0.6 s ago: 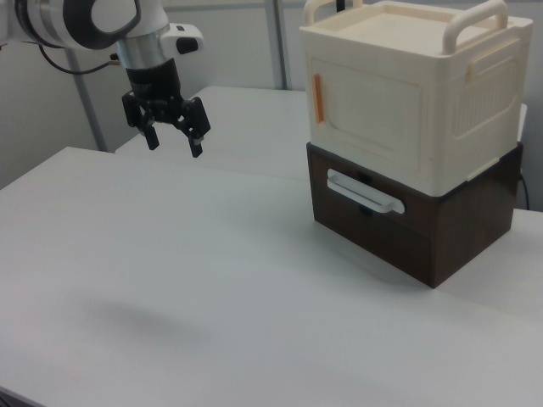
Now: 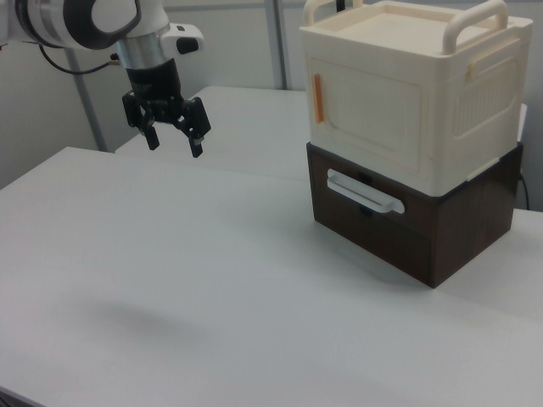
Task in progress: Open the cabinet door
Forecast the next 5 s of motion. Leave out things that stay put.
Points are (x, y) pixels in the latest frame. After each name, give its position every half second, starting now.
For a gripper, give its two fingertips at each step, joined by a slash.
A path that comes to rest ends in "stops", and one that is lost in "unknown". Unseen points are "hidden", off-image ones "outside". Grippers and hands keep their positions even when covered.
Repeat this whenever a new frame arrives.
gripper: (197, 155)/(158, 148) (198, 155)/(158, 148) (208, 153)/(169, 146) (243, 121)/(205, 116) (267, 83)/(231, 81) (286, 77)/(254, 74) (302, 89)/(276, 85) (312, 87)/(292, 82) (320, 84)/(300, 79) (323, 80)/(313, 78) (320, 80)/(315, 79)

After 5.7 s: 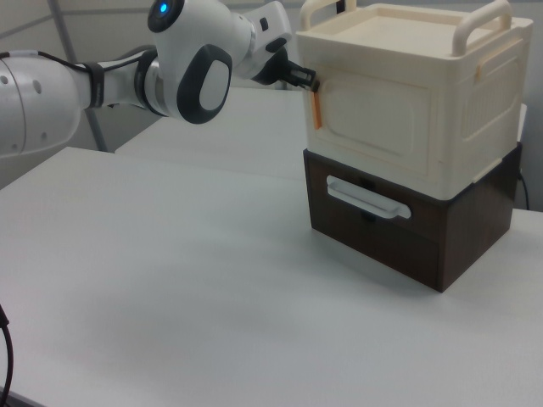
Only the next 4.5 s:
cream cabinet door with orange handle: (369, 118) (367, 120) (365, 121) (360, 126) (355, 134) (361, 146) (368, 159) stops
gripper: (316, 87)/(311, 86) (314, 90)/(309, 88) (302, 102)/(297, 101) (291, 116)/(285, 115) (309, 148)/(283, 141) (322, 175)/(282, 161) (357, 206)/(311, 187) (356, 193)/(304, 177) (285, 145)/(238, 136) (208, 129)/(170, 120)

